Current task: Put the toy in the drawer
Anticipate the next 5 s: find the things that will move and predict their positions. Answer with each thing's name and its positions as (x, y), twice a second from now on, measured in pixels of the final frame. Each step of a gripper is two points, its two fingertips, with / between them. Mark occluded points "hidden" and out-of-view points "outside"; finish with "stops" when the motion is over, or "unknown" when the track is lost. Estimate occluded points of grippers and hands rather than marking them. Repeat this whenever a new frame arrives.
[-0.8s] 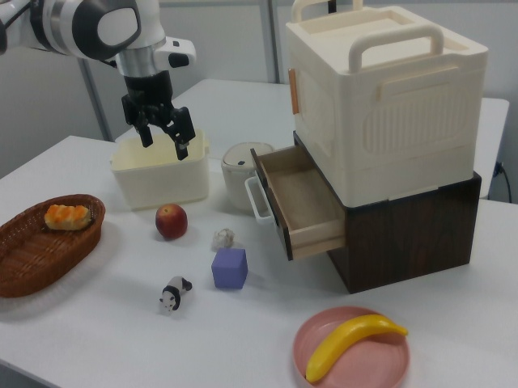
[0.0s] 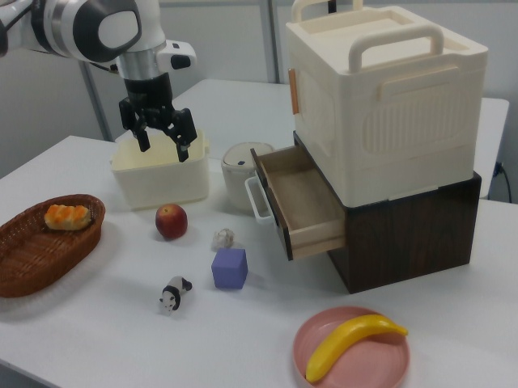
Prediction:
toy panda: (176, 293) (176, 293) (176, 293) (176, 293) (176, 293) (176, 293) (176, 293) (176, 293) (176, 293) (176, 293) (178, 275)
gripper: (183, 159)/(147, 151) (179, 167)/(143, 157) (169, 180)/(135, 171) (171, 211)/(137, 203) (185, 244)/(151, 235) (188, 265)/(155, 256) (188, 276)/(156, 266) (186, 284)/(153, 276) (188, 288)/(155, 281) (183, 292)/(165, 289) (183, 289)/(169, 287)

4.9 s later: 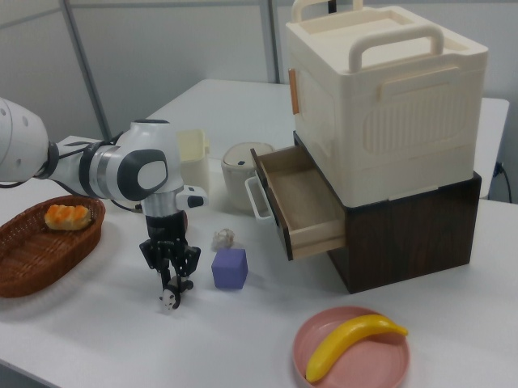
toy panda: (176, 293) (184, 232) (193, 171) (226, 172) (262, 178) (295, 183) (307, 186) (313, 193) (312, 203) stops
gripper: (182, 291)/(168, 288) (193, 248)/(179, 246) (198, 170)/(185, 167) (220, 143)/(207, 139) (272, 157)/(259, 152) (303, 180)/(290, 174) (306, 182)/(289, 175) (306, 181)/(278, 171) (257, 137)/(227, 125) (196, 129)/(166, 121) (184, 143)/(154, 134)

